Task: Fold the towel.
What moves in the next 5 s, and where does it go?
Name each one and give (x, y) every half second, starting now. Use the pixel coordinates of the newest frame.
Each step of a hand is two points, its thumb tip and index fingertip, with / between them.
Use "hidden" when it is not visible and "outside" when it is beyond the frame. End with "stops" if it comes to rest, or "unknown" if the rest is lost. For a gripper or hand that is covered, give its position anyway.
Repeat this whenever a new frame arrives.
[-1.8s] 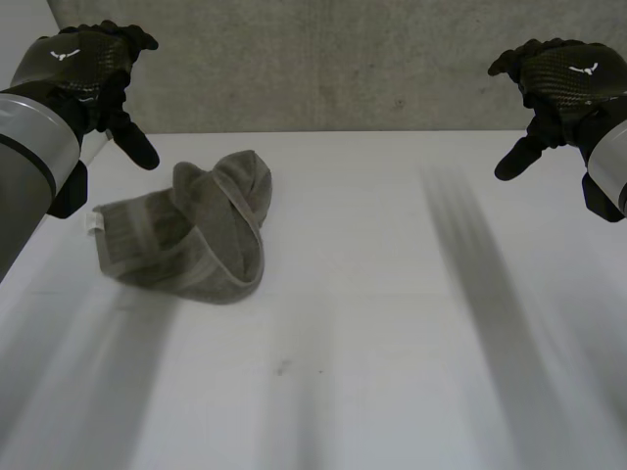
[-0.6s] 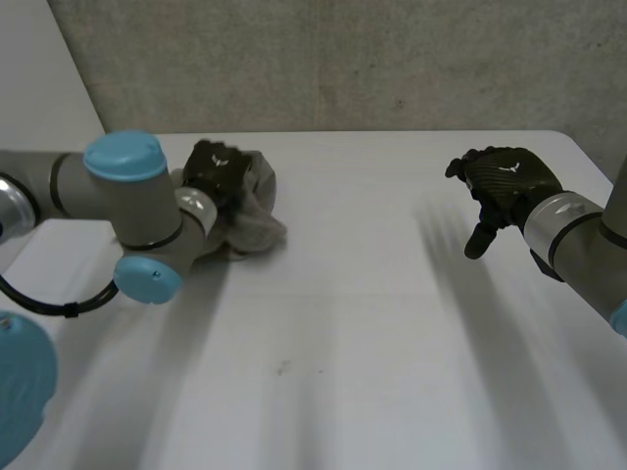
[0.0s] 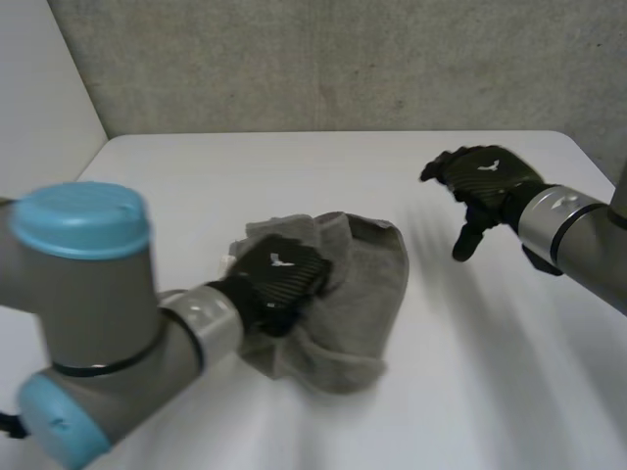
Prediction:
grey towel: (318, 299) (292, 293) (282, 291) (294, 294) (325, 308) (338, 313) (335, 231) (331, 193) (322, 226) (308, 239) (287, 218)
left hand: (294, 321)/(327, 277) (224, 311)/(257, 272) (199, 309)/(231, 271) (195, 310)/(242, 238) (236, 343)/(285, 277) (268, 359)/(312, 309) (231, 186)/(254, 156) (195, 164)/(209, 137) (168, 289)/(184, 261) (145, 276)/(164, 251) (150, 161)/(166, 137)
right hand: (458, 257)/(423, 177) (407, 292)/(357, 225) (367, 276)/(338, 252) (400, 199)/(378, 177) (483, 271)/(458, 245) (513, 304)/(487, 275) (518, 154)/(499, 127) (509, 164)/(490, 137) (531, 310)/(501, 277) (516, 341)/(479, 288) (404, 292)/(381, 230)

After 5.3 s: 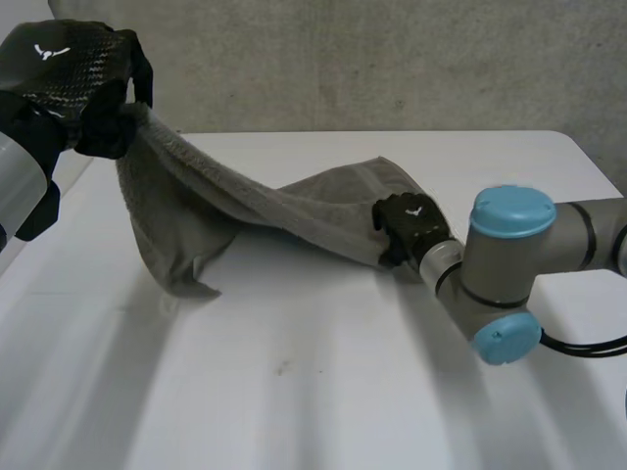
grey towel: (269, 211) (302, 229) (367, 274) (364, 274) (361, 274) (354, 266) (346, 224) (339, 162) (330, 212) (323, 252) (323, 252)
left hand: (127, 127)/(144, 104) (119, 156)/(138, 132) (199, 248)/(226, 166) (286, 287)/(303, 221) (372, 326)/(379, 275) (313, 279)/(325, 239) (230, 206)/(246, 173) (226, 116)/(244, 84) (228, 210)/(256, 167) (234, 295)/(264, 244) (244, 324)/(258, 281)
right hand: (387, 260)/(377, 223) (455, 233)/(445, 211) (502, 208)/(481, 191) (491, 222)/(471, 204) (480, 236)/(460, 217) (481, 259)/(457, 238) (485, 202)/(462, 176) (489, 101)/(472, 73) (462, 211)/(443, 181) (440, 300)/(419, 270) (438, 304)/(416, 274)

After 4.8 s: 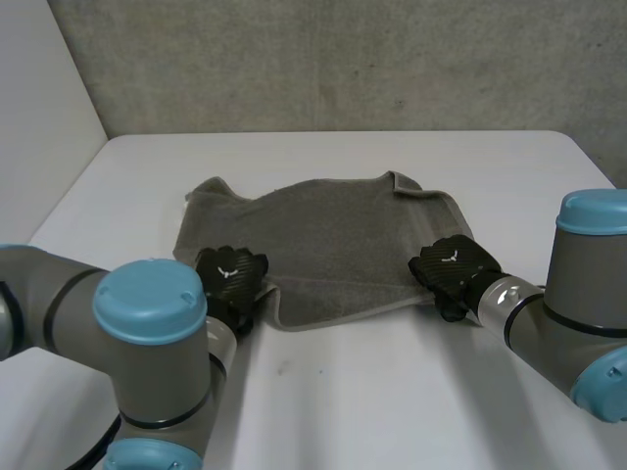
grey towel: (323, 252) (323, 252) (328, 237) (339, 211) (337, 160) (333, 164) (333, 216) (332, 239) (331, 243) (335, 254) (345, 275)
left hand: (246, 327)/(263, 275) (242, 318)/(252, 289) (189, 245)/(202, 213) (192, 182)/(204, 155) (192, 164)/(208, 140) (179, 198)/(198, 173) (160, 247)/(177, 219) (145, 265)/(160, 236) (140, 267)/(155, 240) (139, 283)/(155, 255) (142, 320)/(165, 287)
right hand: (438, 304)/(416, 273) (438, 305)/(416, 274) (480, 253)/(455, 221) (480, 174)/(459, 146) (467, 171)/(443, 145) (459, 221)/(438, 188) (461, 272)/(450, 226) (462, 296)/(451, 250) (464, 308)/(450, 267) (486, 323)/(467, 287) (537, 343)/(510, 310)

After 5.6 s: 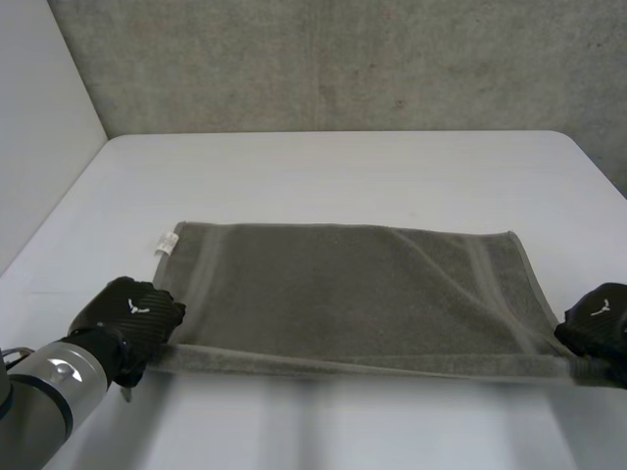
grey towel: (358, 302) (353, 289) (349, 275) (343, 266) (345, 270) (345, 270) (441, 282) (367, 282) (359, 285) (356, 287) (351, 280)
left hand: (147, 364)/(175, 325) (180, 296)/(205, 261) (213, 228)/(234, 197) (201, 163)/(238, 84) (174, 204)/(207, 112) (169, 268)/(203, 184) (168, 264)/(200, 177) (166, 262)/(199, 174) (232, 263)/(267, 171) (296, 289)/(335, 204) (287, 301)/(315, 220)
right hand: (598, 367)/(561, 339) (564, 295)/(536, 264) (530, 224)/(510, 189) (553, 157)/(533, 72) (558, 250)/(531, 179) (540, 310)/(520, 268) outside (318, 266)/(289, 235) (395, 289)/(361, 226) (442, 320)/(413, 258) (454, 301)/(430, 257)

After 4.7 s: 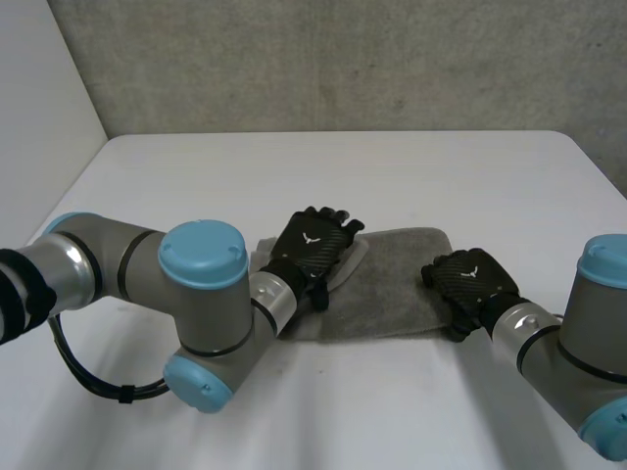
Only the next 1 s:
grey towel: (356, 287) (348, 276) (316, 279)
left hand: (321, 306)/(362, 226) (264, 297)/(284, 216) (185, 282)/(200, 198)
right hand: (453, 335)/(428, 282) (455, 279)/(432, 241) (266, 331)/(238, 303)

